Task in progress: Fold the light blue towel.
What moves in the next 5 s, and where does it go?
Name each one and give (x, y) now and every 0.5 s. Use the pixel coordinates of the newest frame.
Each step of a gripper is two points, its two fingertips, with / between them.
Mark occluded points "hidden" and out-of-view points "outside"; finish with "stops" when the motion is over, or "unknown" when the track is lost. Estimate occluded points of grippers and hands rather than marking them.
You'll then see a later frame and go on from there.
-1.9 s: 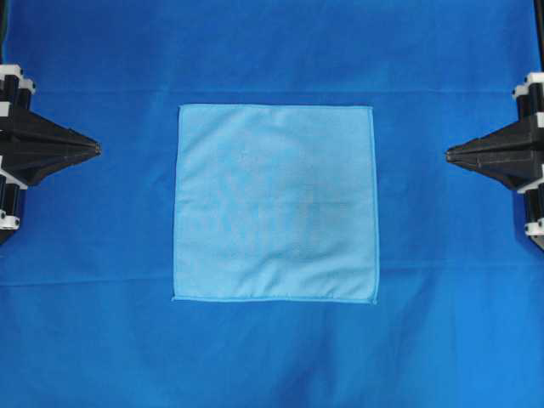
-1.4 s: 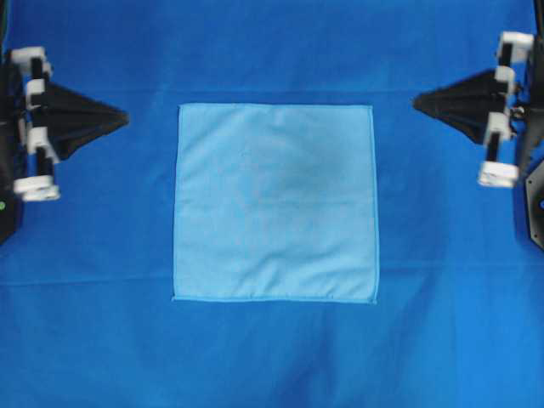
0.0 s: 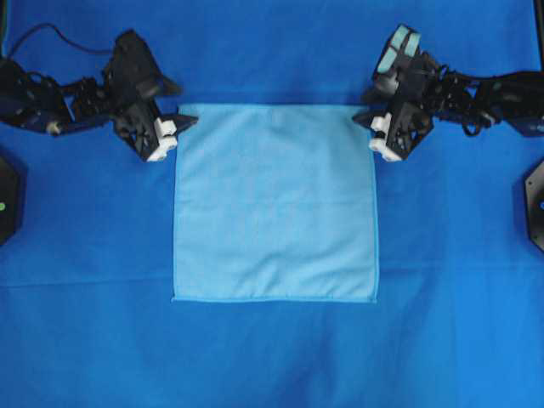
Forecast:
light blue towel: (276, 203) (275, 201) (275, 186) (276, 212) (276, 234) (276, 238) stops
robot's left gripper: (181, 87)/(198, 122) (192, 111)/(194, 117) (188, 93)/(190, 99) (193, 165)/(194, 172) (188, 246)/(188, 253) (185, 270)/(184, 277) (189, 267)/(182, 300) (184, 252)/(173, 306) (192, 192)/(194, 242) (188, 175)/(195, 220) (185, 187)/(188, 213)
robot's right gripper: (351, 127)/(368, 90) (358, 117)/(364, 103) (359, 96)/(365, 81) (360, 158)/(364, 142) (367, 232)/(368, 216) (365, 253)/(366, 236) (361, 278)/(364, 227) (374, 272)/(375, 220) (357, 217)/(368, 170) (353, 219)/(366, 174) (360, 212)/(370, 178)

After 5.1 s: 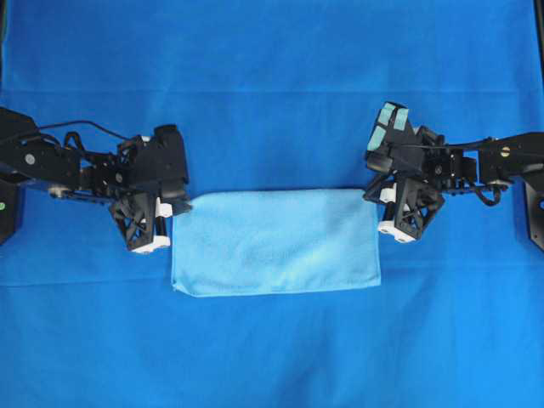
light blue towel: (275, 242) (270, 231) (276, 215) (288, 196) (299, 176) (327, 168) (357, 163) (373, 162) (344, 176) (321, 187) (315, 188)
robot's left gripper: (184, 202)/(185, 211) (177, 194)/(178, 201) (178, 170)/(179, 178) (176, 165)/(177, 173) (226, 216)/(225, 225) (299, 261)/(297, 270) (343, 269)/(341, 279) (425, 287)/(424, 297) (384, 280)/(382, 289) (290, 288)/(289, 296) (288, 285)/(286, 295)
robot's right gripper: (361, 204)/(367, 186) (360, 200)/(364, 185) (376, 177)/(379, 160) (381, 170)/(384, 152) (364, 91)/(372, 76) (318, 32)/(327, 17) (320, 27)/(329, 12) (381, 40)/(391, 25) (347, 59)/(356, 45) (289, 72)/(296, 58) (287, 76)/(296, 56)

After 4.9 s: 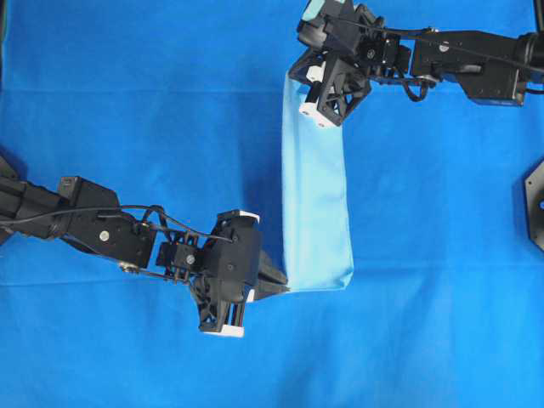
light blue towel: (315, 188) (314, 188) (297, 190) (297, 190) (297, 190) (297, 190) (297, 190) (297, 190) (297, 188) (297, 187) (303, 172)
robot's left gripper: (288, 287)/(286, 296) (281, 261)/(271, 319) (234, 247)/(222, 307) (187, 193)/(177, 256) (163, 151)/(159, 212) (176, 136)/(177, 195) (238, 80)/(253, 129) (248, 68)/(266, 111) (256, 98)/(258, 104) (258, 100)/(260, 106) (263, 77)/(265, 84)
robot's right gripper: (288, 74)/(295, 59) (287, 87)/(307, 43) (314, 103)/(334, 56) (370, 136)/(385, 85) (385, 145)/(396, 94) (377, 136)/(390, 86) (337, 103)/(357, 61) (325, 111)/(344, 73) (330, 109)/(338, 94) (332, 111)/(339, 98) (342, 84)/(349, 70)

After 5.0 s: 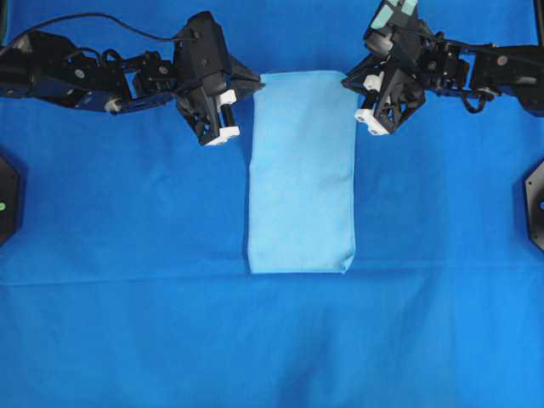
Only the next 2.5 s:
light blue towel: (303, 172) (303, 187) (302, 216) (302, 222) stops
robot's left gripper: (263, 77)/(265, 85) (264, 113)/(265, 120) (249, 209)/(248, 217) (250, 247)/(249, 255) (248, 249)/(247, 256) (253, 233)/(241, 286)
robot's right gripper: (342, 85)/(349, 71) (340, 118)/(346, 102) (348, 202)/(351, 185) (350, 240)/(354, 223) (347, 245)/(350, 229) (344, 262)/(353, 216)

